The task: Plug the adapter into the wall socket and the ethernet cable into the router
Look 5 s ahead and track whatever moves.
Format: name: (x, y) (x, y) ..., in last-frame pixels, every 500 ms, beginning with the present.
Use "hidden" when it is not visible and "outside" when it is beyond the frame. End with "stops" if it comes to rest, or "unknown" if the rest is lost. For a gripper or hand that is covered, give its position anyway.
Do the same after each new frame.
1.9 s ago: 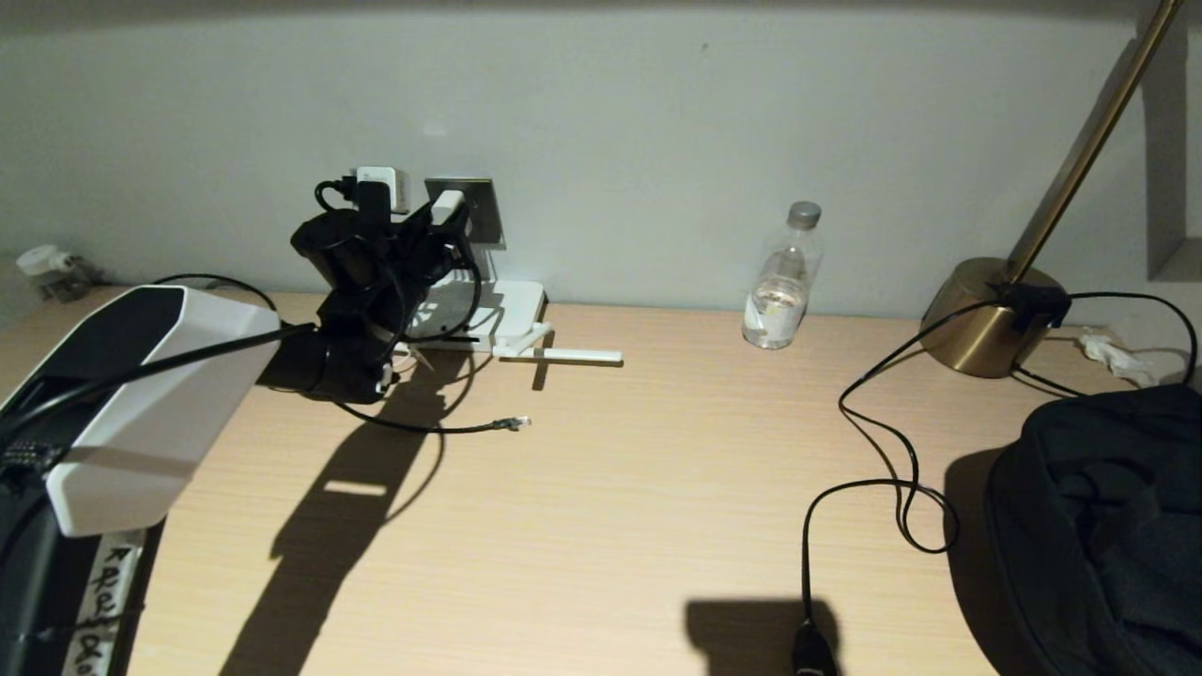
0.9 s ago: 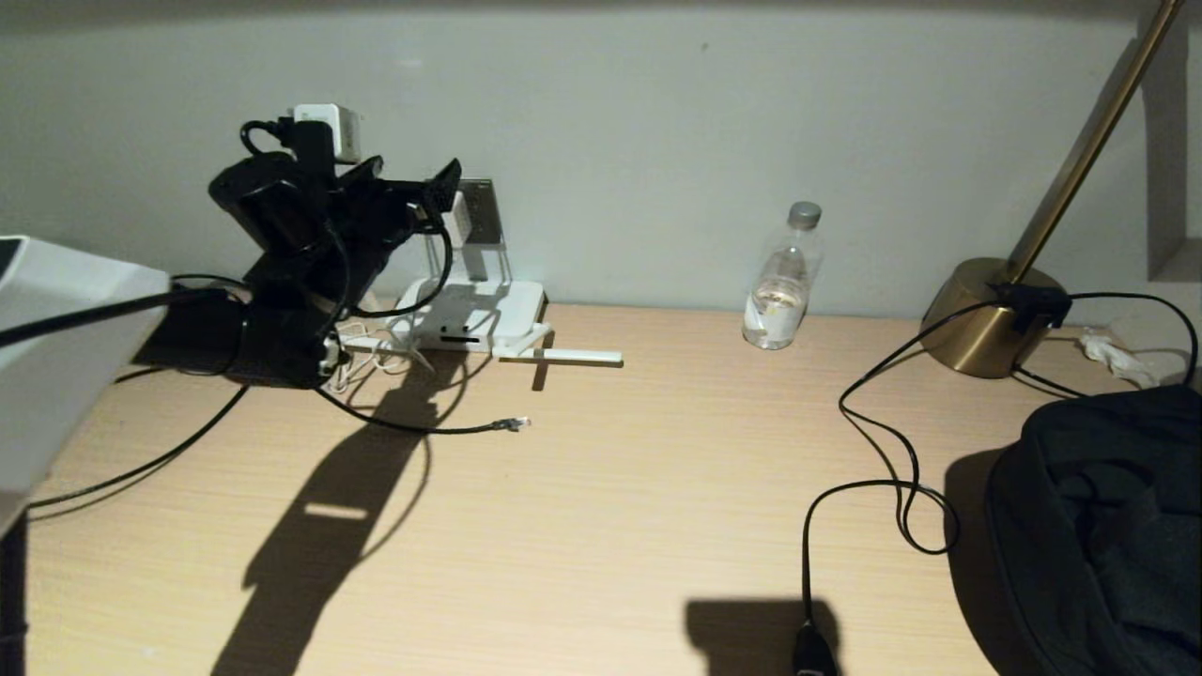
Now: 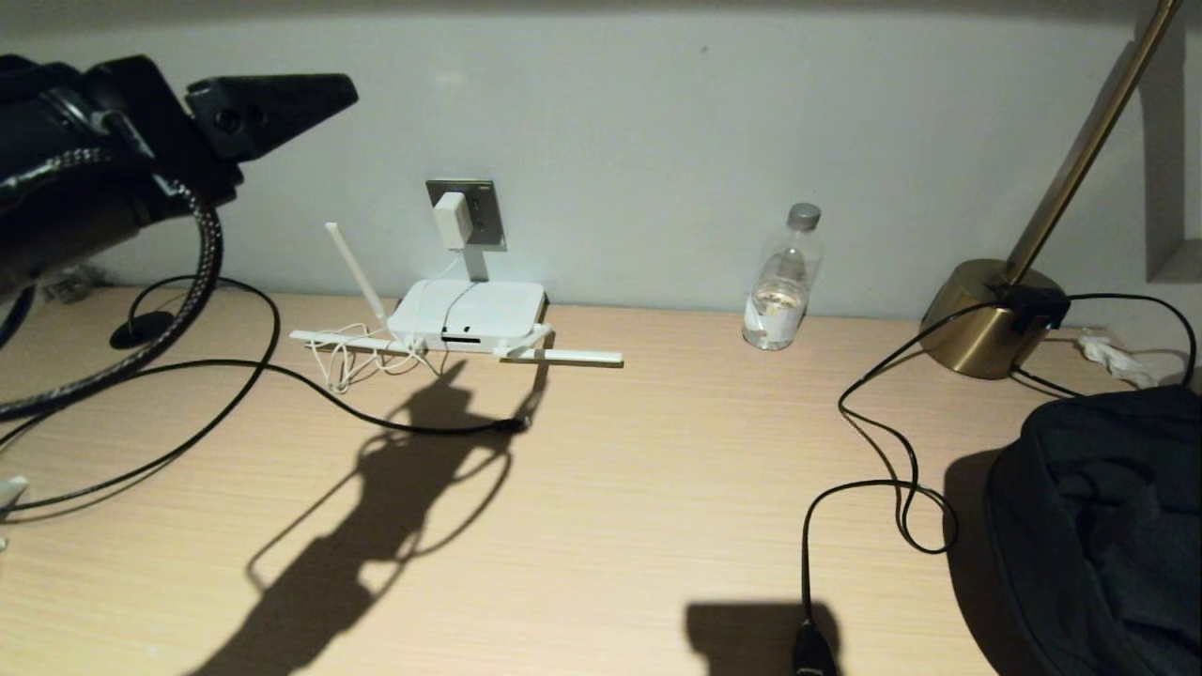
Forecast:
black ethernet cable plug: (509, 424) (509, 424) (509, 424) (509, 424) (509, 424) (509, 424) (509, 424) (509, 424) (511, 422) (506, 415) (458, 421)
robot's left gripper: (254, 116) (308, 354) (351, 542) (377, 408) (430, 397) (467, 412) (485, 414) (486, 406) (489, 413) (477, 398) (404, 410)

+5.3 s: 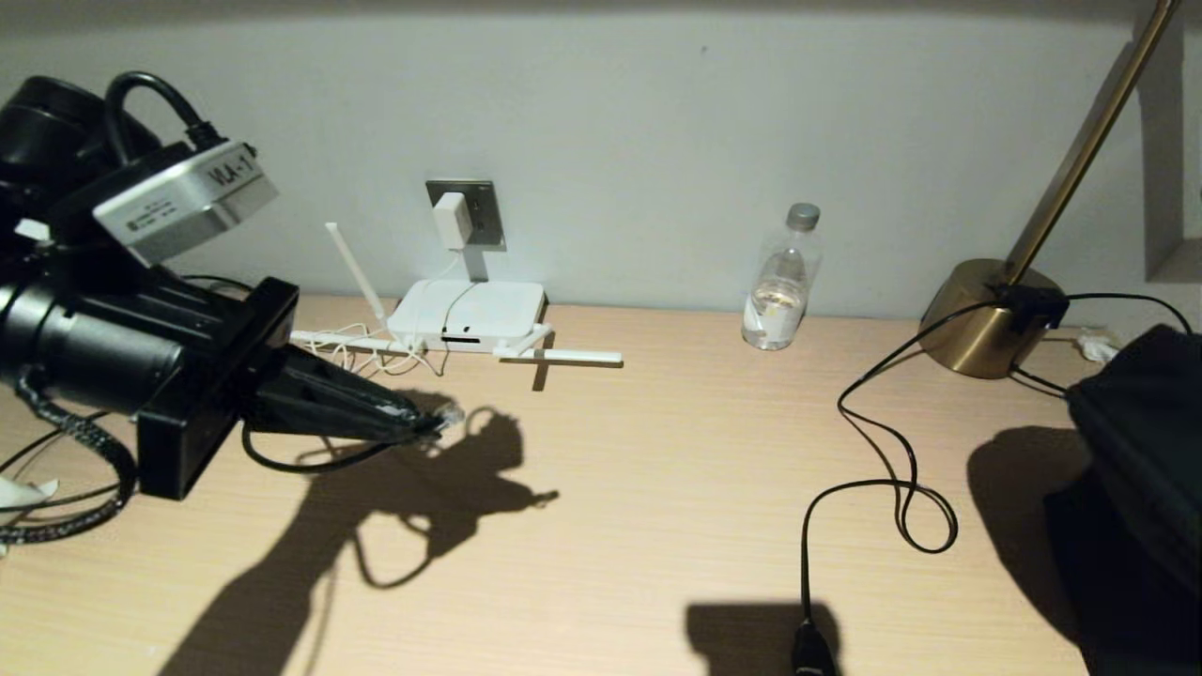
black ethernet cable plug: (432, 424) (456, 378) (468, 367) (473, 351) (477, 350) (472, 366) (512, 389) stops
robot's left gripper: (368, 403) (392, 375) (406, 364) (413, 345) (423, 339) (422, 355) (430, 378) (436, 382) (441, 381) stops
robot's right gripper: outside outside (928, 265) (698, 387) (605, 398) (566, 389) (555, 371) (554, 369) (553, 379) (550, 383) (544, 388)

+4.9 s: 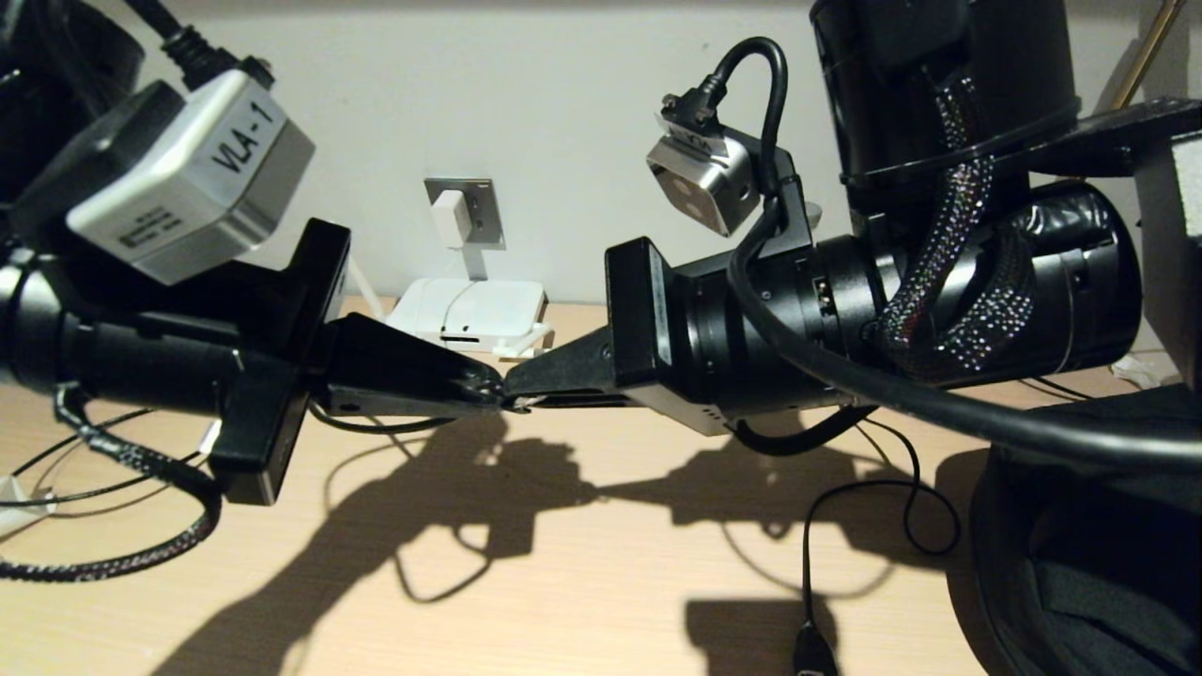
black ethernet cable plug: (513, 396) (505, 402) (481, 346) (436, 286) (406, 218) (395, 204) (401, 207) (395, 229) (386, 246) (385, 251) (381, 256)
robot's left gripper: (445, 381) (447, 379) (405, 339) (281, 302) (211, 227) (187, 231) (191, 215) (186, 199) (198, 213) (204, 223) (231, 257)
robot's right gripper: (547, 385) (541, 392) (534, 333) (501, 238) (484, 209) (483, 185) (491, 192) (484, 208) (473, 232) stops

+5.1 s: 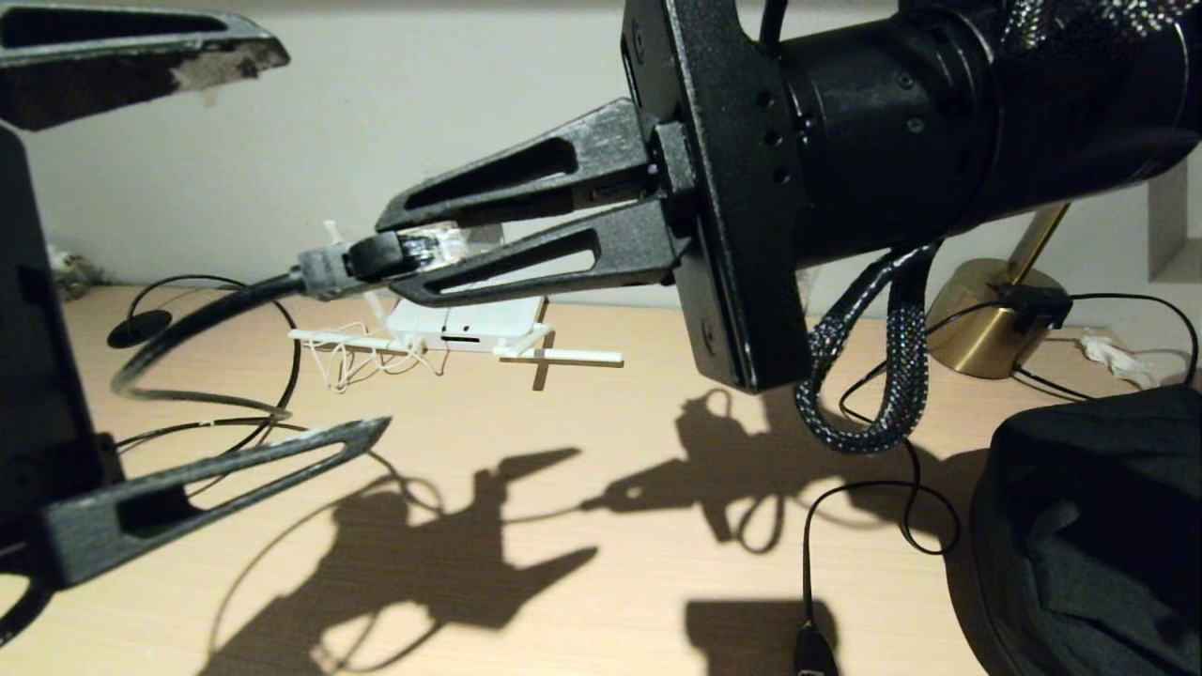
black ethernet cable plug: (379, 257) (379, 270) (378, 270) (380, 262) (380, 277) (345, 238) (294, 165) (324, 262) (336, 309) (338, 330) (340, 351)
robot's left gripper: (235, 263) (230, 253) (228, 261) (240, 297) (243, 311) (236, 278) (160, 172) (236, 280) (270, 373) (267, 390) (258, 375)
robot's right gripper: (467, 241) (465, 254) (465, 252) (460, 253) (459, 248) (532, 191) (720, 103) (808, 277) (928, 395) (1094, 553) outside

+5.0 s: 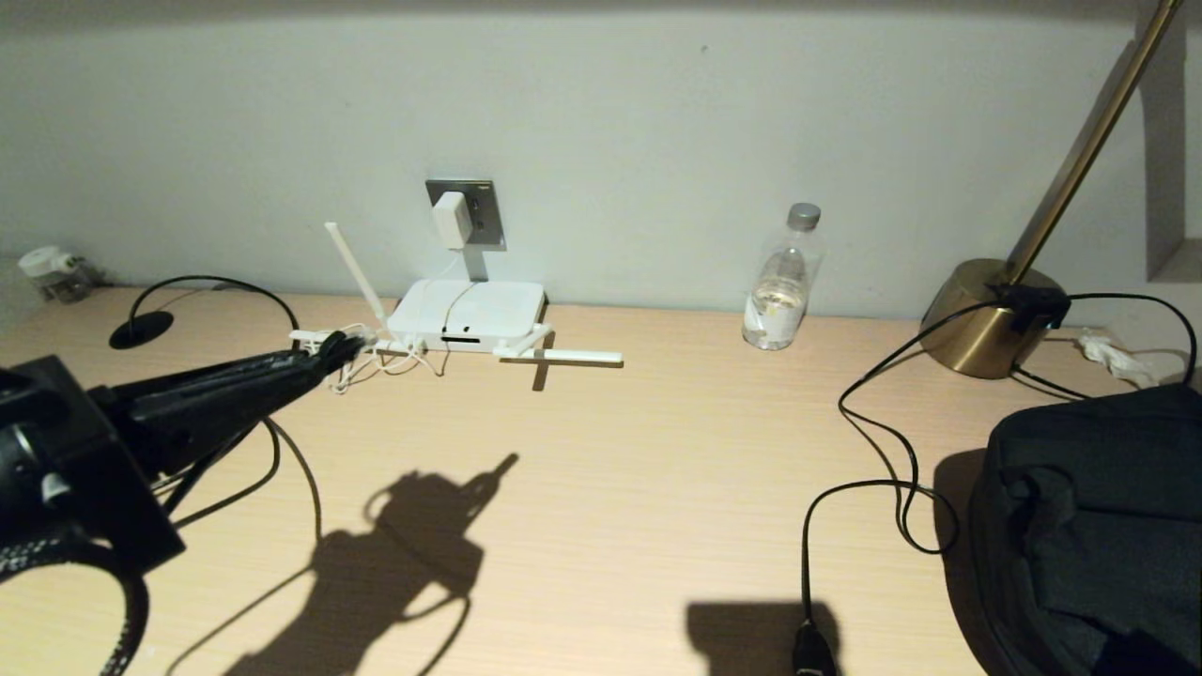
black ethernet cable plug: (340, 351) (340, 361) (361, 424) (370, 440) (381, 414) (393, 380) (408, 351) (436, 348) (441, 336) (432, 345) (415, 345)
robot's left gripper: (258, 375) (256, 380) (289, 438) (303, 457) (370, 406) (371, 393) (383, 364) (416, 369) (423, 349) (419, 359) (395, 362)

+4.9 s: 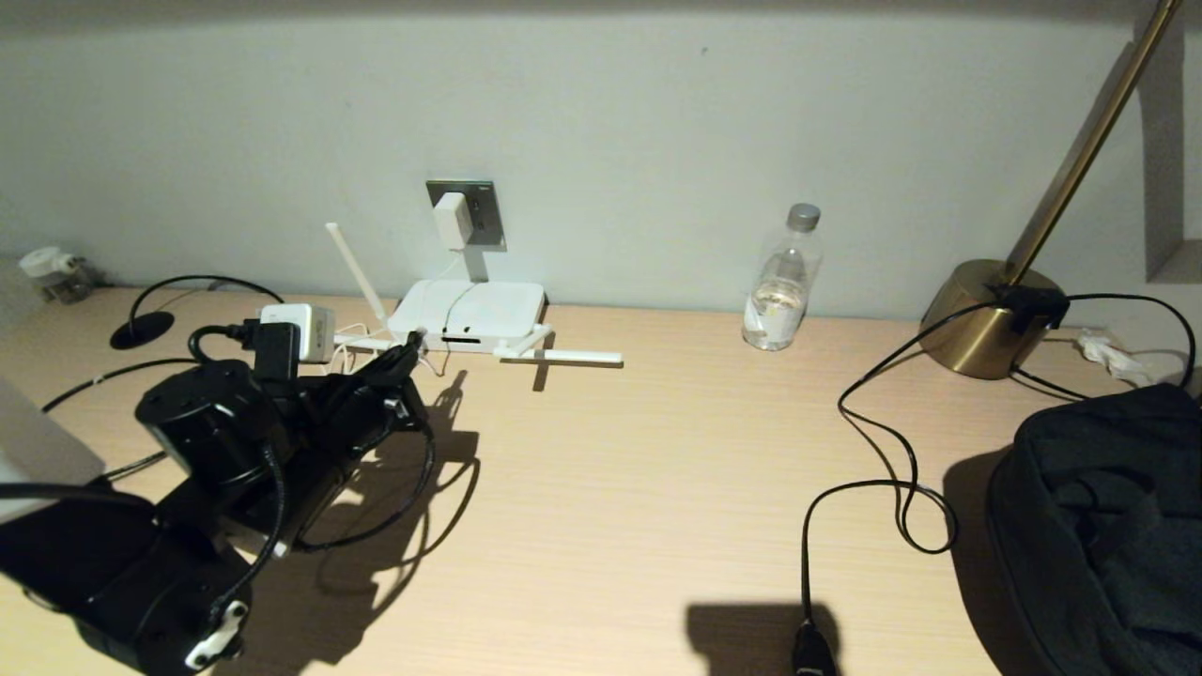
black ethernet cable plug: (413, 344) (426, 351) (439, 357) (448, 355) (456, 353) stops
robot's left gripper: (395, 361) (408, 357) (423, 368) (435, 365) stops

